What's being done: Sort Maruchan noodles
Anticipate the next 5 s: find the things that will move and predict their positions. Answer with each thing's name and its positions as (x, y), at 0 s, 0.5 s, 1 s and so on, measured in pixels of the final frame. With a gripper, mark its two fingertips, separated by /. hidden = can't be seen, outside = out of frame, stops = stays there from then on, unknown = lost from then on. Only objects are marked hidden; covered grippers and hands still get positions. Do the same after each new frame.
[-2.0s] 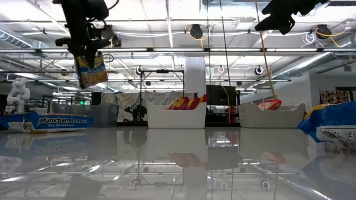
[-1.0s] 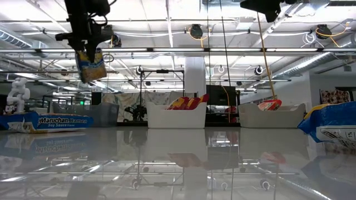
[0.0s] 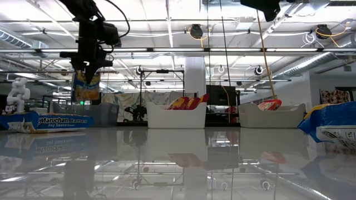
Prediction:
blue Maruchan ramen packet: (86, 86) (86, 86) (84, 90) (80, 97) (77, 103) (75, 108) stops
robot's left gripper: (82, 82)/(88, 84) (82, 83)/(88, 85) (83, 84)/(89, 85) (74, 95)/(81, 97) (74, 95)/(81, 97) (72, 94)/(82, 98) (74, 89)/(84, 92) (76, 70)/(85, 73) (67, 63)/(74, 66) (47, 82)/(45, 85) (41, 98)/(29, 106)
robot's right gripper: outside outside outside outside outside outside outside outside outside/(248, 2) stops

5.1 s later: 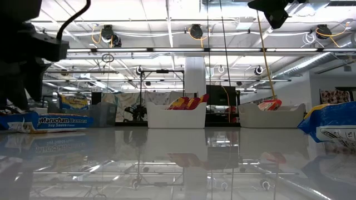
blue Maruchan ramen packet: (46, 122) (46, 122) (47, 122) (67, 114) (115, 81) (141, 66) (168, 51) (181, 42) (189, 34) (193, 28) (195, 26)
robot's left gripper: (40, 101)/(27, 109) (34, 110)/(18, 120) (34, 121)/(22, 130) (68, 106)/(67, 106) (115, 55)/(114, 55) (150, 28)/(150, 28) (160, 25)/(160, 25) (172, 17)/(172, 17) (177, 10)/(177, 10) outside outside
robot's right gripper: outside/(250, 1) outside/(250, 1) outside/(250, 1) outside/(247, 6) outside/(246, 11) (231, 18)/(221, 29) (204, 40)/(204, 38) (197, 25)/(201, 27) (198, 32)/(204, 33) (199, 39)/(203, 39) (200, 40)/(203, 38)

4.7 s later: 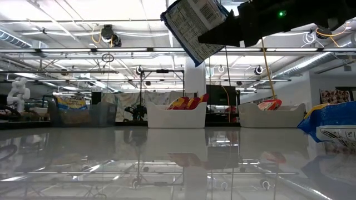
blue Maruchan ramen packet: (195, 26) (195, 26) (199, 19) (207, 10) (214, 3) hidden hidden hidden hidden hidden hidden
robot's right gripper: (200, 39)/(203, 39) (200, 40)/(203, 38) (203, 34)/(205, 33) (211, 27)/(213, 24) (220, 8)/(221, 3) outside outside outside outside outside outside

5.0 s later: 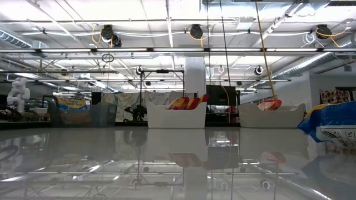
blue Maruchan ramen packet: hidden hidden hidden hidden hidden hidden (120, 34) (110, 50) (100, 66) (90, 82) (80, 94)
robot's left gripper: outside outside outside outside outside outside (122, 42)/(128, 37) (94, 67)/(100, 66) (88, 80)/(94, 81) (82, 86)/(89, 88) (71, 95)/(77, 98)

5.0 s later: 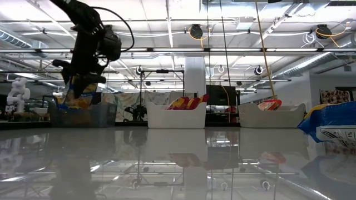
blue Maruchan ramen packet: (80, 94) (83, 104) stops
blue Maruchan ramen packet: (342, 124) (342, 124) (342, 124) (342, 124) (342, 124) (342, 124) (342, 124) (342, 124) (342, 124) (341, 125) (333, 126)
robot's left gripper: (71, 95)/(77, 98) (75, 94)/(86, 98) (72, 84)/(83, 88) (76, 42)/(88, 39) (116, 20)/(119, 6) outside outside outside outside outside outside

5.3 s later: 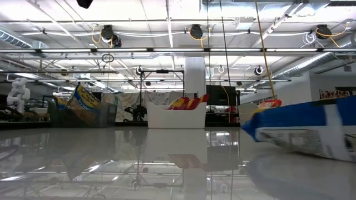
blue Maruchan ramen packet: (315, 127) (290, 127) (290, 127) (290, 128) (285, 128) (270, 97) (251, 45) (236, 3) hidden hidden hidden
robot's left gripper: outside outside outside outside outside (131, 1)/outside (134, 7)/outside (156, 14)/outside outside (182, 2)/outside (198, 2)/outside
robot's right gripper: outside (350, 131)/(325, 114) outside/(333, 115) outside/(328, 123) (334, 138)/(319, 132) (261, 104)/(261, 104) (235, 40)/(235, 40) outside outside stops

